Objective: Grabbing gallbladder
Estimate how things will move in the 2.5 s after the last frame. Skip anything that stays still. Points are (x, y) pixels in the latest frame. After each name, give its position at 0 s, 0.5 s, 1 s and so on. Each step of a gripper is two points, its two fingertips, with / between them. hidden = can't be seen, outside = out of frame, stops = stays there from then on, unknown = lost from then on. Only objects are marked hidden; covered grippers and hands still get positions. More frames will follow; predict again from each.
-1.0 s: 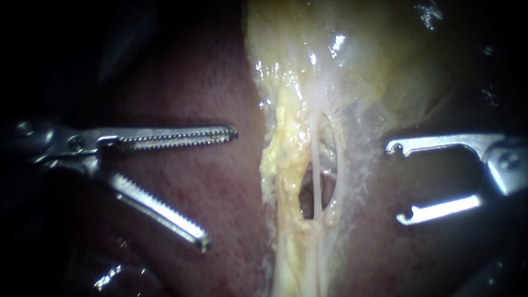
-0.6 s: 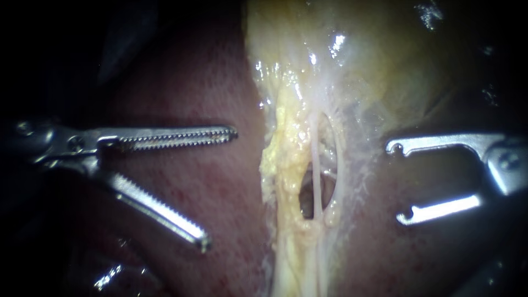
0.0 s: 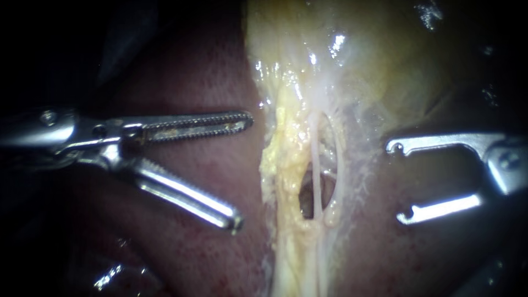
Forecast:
left gripper: (252, 120)/(240, 225) (281, 123)/(282, 205) (295, 128)/(306, 177) (296, 124)/(303, 146) (292, 129)/(293, 138) (288, 132)/(289, 141)

